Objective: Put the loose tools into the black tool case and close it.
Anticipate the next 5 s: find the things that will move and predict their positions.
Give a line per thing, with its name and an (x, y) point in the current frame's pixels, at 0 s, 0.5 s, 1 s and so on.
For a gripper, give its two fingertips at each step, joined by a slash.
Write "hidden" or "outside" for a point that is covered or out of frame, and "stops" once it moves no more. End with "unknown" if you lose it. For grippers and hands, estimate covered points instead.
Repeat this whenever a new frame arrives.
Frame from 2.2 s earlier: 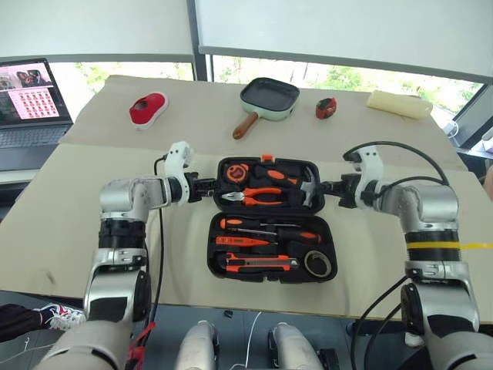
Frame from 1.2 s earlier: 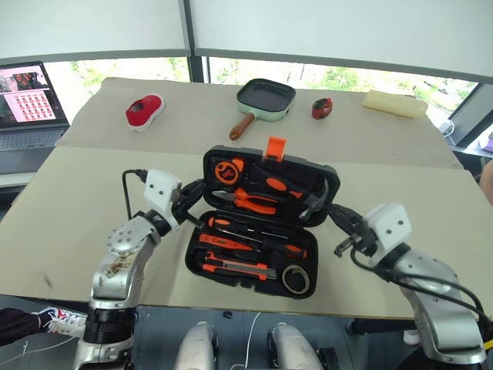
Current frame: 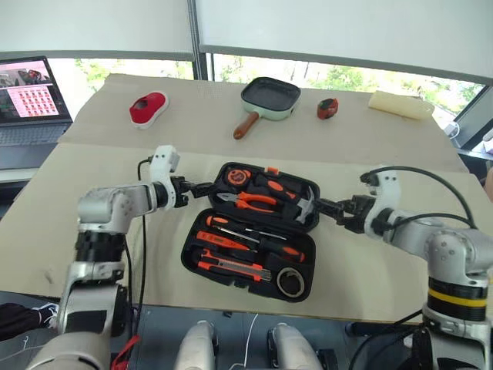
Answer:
black tool case: (253, 231) (252, 230) (261, 226) (277, 214) (271, 224) (250, 250) (250, 258) (251, 259) (263, 236) (267, 230) (267, 230)
left gripper: (216, 185)/(216, 190) (230, 184)/(229, 189) (222, 179)/(222, 184) (226, 173)/(226, 178) (217, 180)/(218, 185) (169, 207)/(183, 219) (149, 206)/(168, 226) (188, 215)/(192, 222) (207, 243)/(208, 247) (230, 223)/(231, 226) (246, 211)/(248, 214)
right gripper: (313, 201)/(313, 206) (314, 205)/(314, 210) (319, 199)/(319, 204) (332, 187)/(331, 191) (337, 205)/(335, 209) (336, 263)/(328, 276) (326, 310)/(322, 338) (303, 316)/(302, 325) (322, 252)/(321, 255) (317, 251)/(316, 253) (304, 261)/(303, 264)

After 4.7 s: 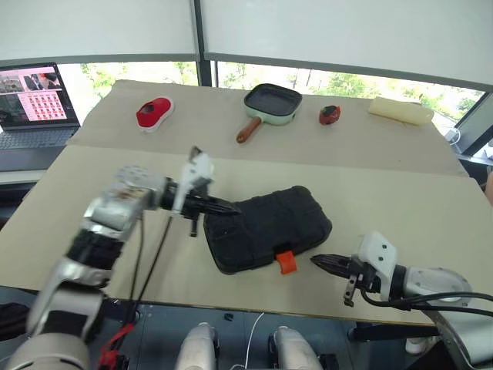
black tool case: (267, 230) (267, 230) (267, 230) (263, 228) (258, 225) stops
left gripper: (240, 209)/(241, 212) (251, 212)/(252, 215) (262, 215)/(263, 218) (268, 217)/(269, 220) (272, 218)/(272, 221) stops
right gripper: (311, 257)/(310, 260) (299, 264)/(298, 266) (287, 271)/(285, 273) (281, 262)/(279, 264) (284, 252)/(280, 256) (290, 256)/(280, 268) (297, 271)/(293, 276) (278, 268)/(277, 271) (273, 260)/(272, 262) (275, 257)/(274, 259) (277, 255)/(276, 257)

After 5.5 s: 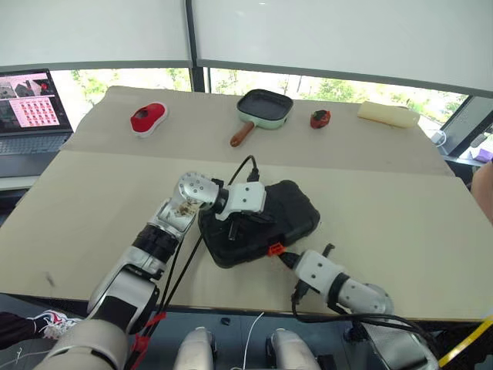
right gripper: (280, 253)/(278, 255) (293, 248)/(285, 254) (290, 253)/(277, 260) (284, 251)/(265, 259) (279, 250)/(266, 255) (282, 250)/(273, 256) (287, 248)/(267, 260) (285, 245)/(262, 259) (284, 246)/(269, 256) (290, 246)/(269, 261) (298, 262)/(285, 273)

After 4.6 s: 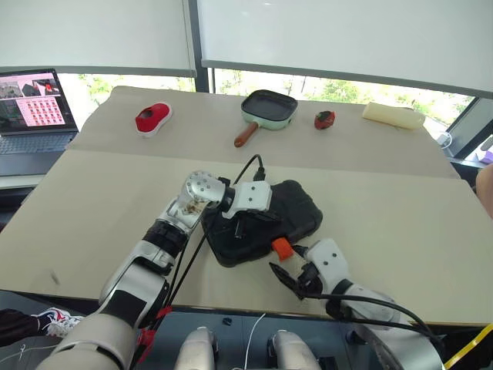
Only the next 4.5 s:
black tool case: (262, 223) (262, 223) (261, 223) (260, 223) (262, 223) (262, 223) (260, 222) (259, 220) (255, 220) (250, 220)
left gripper: (281, 217)/(282, 220) (281, 217)/(282, 220) (281, 217)/(282, 220) (280, 217)/(281, 220) (282, 217)/(283, 220) (283, 217)/(283, 220) (281, 215)/(282, 219) (280, 214)/(280, 217) (270, 209)/(271, 217) (243, 197)/(246, 218)
right gripper: (291, 246)/(269, 262) (300, 266)/(289, 276) (287, 262)/(283, 266) (279, 253)/(277, 255) (283, 252)/(281, 254) (290, 249)/(289, 251) (283, 249)/(282, 251) (277, 249)/(275, 251) (291, 240)/(285, 248) (310, 230)/(297, 248)

